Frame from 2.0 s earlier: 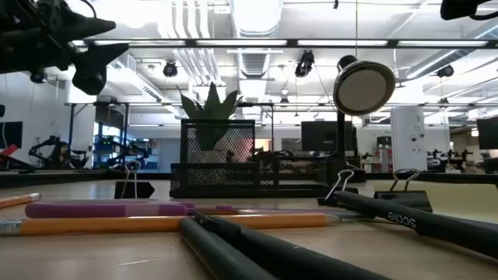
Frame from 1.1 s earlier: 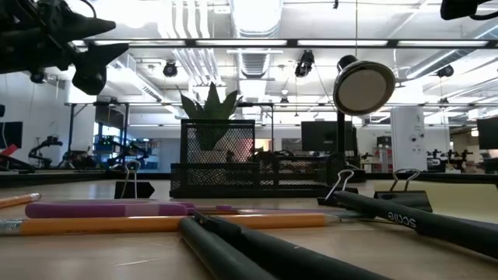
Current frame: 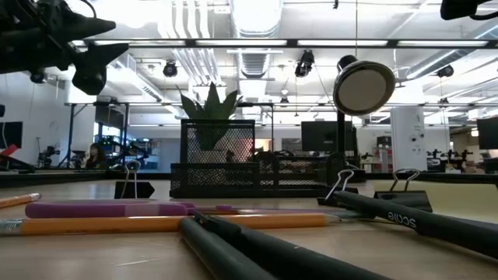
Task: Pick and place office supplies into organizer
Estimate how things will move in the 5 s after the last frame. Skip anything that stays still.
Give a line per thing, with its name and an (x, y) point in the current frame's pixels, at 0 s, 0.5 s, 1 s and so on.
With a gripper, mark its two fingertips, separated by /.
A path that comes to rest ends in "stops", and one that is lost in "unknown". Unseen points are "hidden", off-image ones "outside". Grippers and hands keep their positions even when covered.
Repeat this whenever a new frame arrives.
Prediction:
robot's right gripper: outside outside outside outside outside outside outside outside outside outside outside/(366, 33)

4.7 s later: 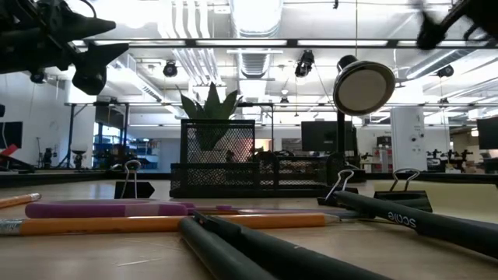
robot's right gripper: outside (388, 3)/(380, 62) outside/(384, 44) (382, 1)/(387, 75) (390, 46)/(393, 115) (359, 62)/(385, 126) (332, 45)/(366, 116) (334, 65)/(357, 111) (361, 103)/(370, 116) (328, 94)/(326, 110) (330, 109)/(337, 127)

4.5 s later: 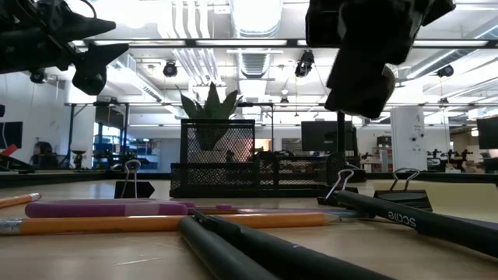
black binder clip: (338, 193) (338, 193) (338, 193) (337, 193) (331, 181) (322, 150) (312, 119) (290, 109) (250, 128) (214, 150) (221, 181)
robot's right gripper: (328, 94)/(326, 110) (330, 109)/(337, 127) (339, 139)/(360, 161) (328, 170)/(356, 192) (318, 176)/(344, 195) (328, 180)/(343, 191) (328, 168)/(328, 168) (296, 104)/(296, 104) (240, 101)/(240, 101) (211, 140)/(211, 140) (204, 133)/(214, 140)

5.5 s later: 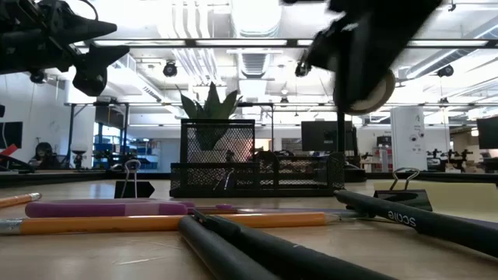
black binder clip: (403, 196) (403, 196) (403, 196) (403, 196) (403, 196) (397, 196) (372, 193) (285, 135) (223, 144) (200, 171) (200, 181)
yellow sticky note pad: (444, 202) (444, 202) (444, 202) (444, 202) (444, 202) (444, 202) (410, 201) (401, 201) stops
robot's right gripper: (359, 106)/(343, 117) (405, 125)/(387, 126) (426, 152)/(402, 150) (438, 182)/(413, 175) (430, 196)/(404, 187) (403, 194)/(389, 189) (371, 190)/(371, 190) (287, 115)/(287, 115) (225, 138)/(225, 138) (207, 145)/(207, 145) (196, 141)/(208, 149)

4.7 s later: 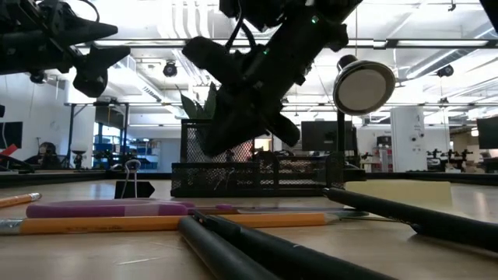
black binder clip: (134, 185) (134, 185) (134, 185) (134, 185) (134, 185) (134, 185) (134, 185) (134, 185) (134, 185) (124, 186) (161, 139)
robot's left gripper: (127, 55)/(117, 38) (127, 55)/(117, 39) (127, 55)/(117, 39) (127, 55)/(117, 39) outside outside (103, 71)/(86, 52) (126, 103)/(108, 87) (147, 155)/(131, 150) (124, 166)/(117, 164) (141, 133)/(141, 133)
robot's right gripper: (205, 155)/(208, 156) (192, 115)/(204, 124) (166, 120)/(174, 127) (140, 146)/(154, 153) (237, 96)/(243, 99) (308, 48)/(316, 55) (352, 75)/(359, 79) (377, 85)/(381, 87) (394, 91)/(397, 95) (395, 102)/(398, 105) (394, 102)/(397, 105)

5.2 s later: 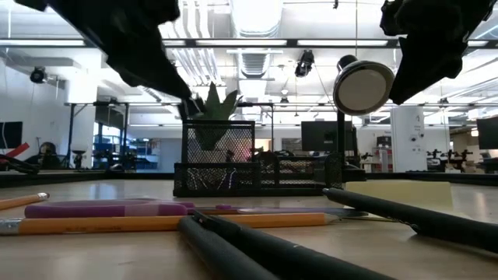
black binder clip: (200, 181) (200, 181) (189, 182) stops
black binder clip: (191, 107) (214, 161) (208, 180) stops
black pen with white logo: (420, 219) (420, 219) (420, 219) (420, 219) (421, 219) (422, 219) (392, 216) (356, 214) (319, 211) stops
black mesh organizer: (251, 166) (251, 166) (237, 166) stops
orange pencil: (167, 223) (167, 223) (167, 223) (167, 223) (167, 223) (167, 223) (157, 224) (145, 226) (132, 227) stops
yellow sticky note pad: (401, 201) (401, 201) (401, 201) (401, 201) (401, 201) (401, 201) (398, 200) (394, 200) stops
robot's left gripper: (187, 94)/(187, 94) (212, 144)/(212, 144) (172, 112)/(173, 103) (109, 95)/(98, 87) (88, 91)/(72, 84) (74, 108)/(57, 103) (77, 108)/(61, 103) (78, 92)/(62, 85) (79, 86)/(64, 77) (85, 86)/(71, 78) (90, 97)/(82, 89)
robot's right gripper: (391, 101)/(394, 104) (388, 99)/(392, 102) (432, 96)/(416, 102) (493, 208)/(460, 203) outside outside (458, 257)/(466, 246) (418, 242)/(456, 241) (366, 208)/(405, 211) (388, 172)/(368, 170) (419, 176)/(371, 172)

